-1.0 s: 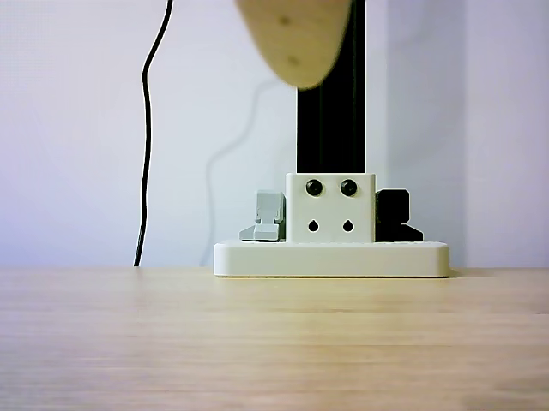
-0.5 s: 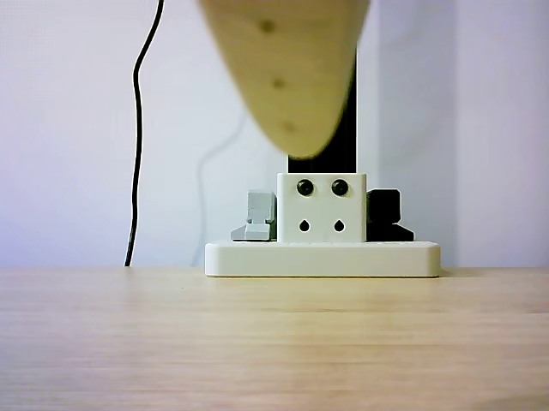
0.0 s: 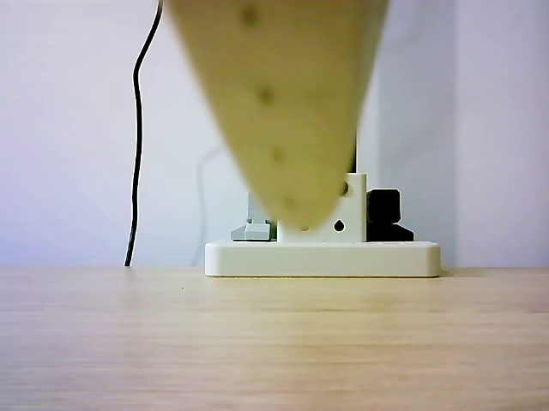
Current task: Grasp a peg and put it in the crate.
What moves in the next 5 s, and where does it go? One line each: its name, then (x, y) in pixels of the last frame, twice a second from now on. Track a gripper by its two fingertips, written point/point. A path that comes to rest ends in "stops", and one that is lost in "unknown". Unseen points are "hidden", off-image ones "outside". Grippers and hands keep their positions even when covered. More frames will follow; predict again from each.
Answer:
blue peg: hidden (2, 320) (274, 314) (295, 313) (307, 287) (313, 246) (318, 204) (319, 139) (319, 75) (308, 131) (294, 217)
white robot gripper: (305, 219)/(302, 229) (316, 104)/(347, 135) (324, 122)/(359, 134) (235, 211)/(347, 216) (222, 240)/(341, 242) (261, 228)/(339, 233) (299, 216)/(337, 223) (297, 153)/(339, 160) (295, 90)/(341, 97) (270, 101)/(341, 113) (240, 131)/(341, 150)

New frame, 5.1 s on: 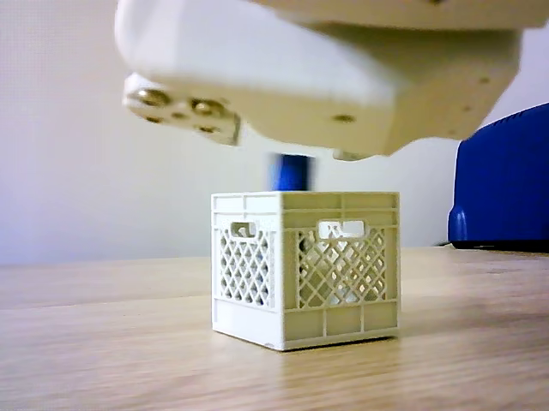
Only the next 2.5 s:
blue peg: (292, 235) (323, 237) (367, 237) hidden hidden hidden
white robot gripper: (233, 137)/(341, 158) (287, 148)/(341, 158) outside outside (305, 66)/(303, 74) (305, 85)/(303, 93)

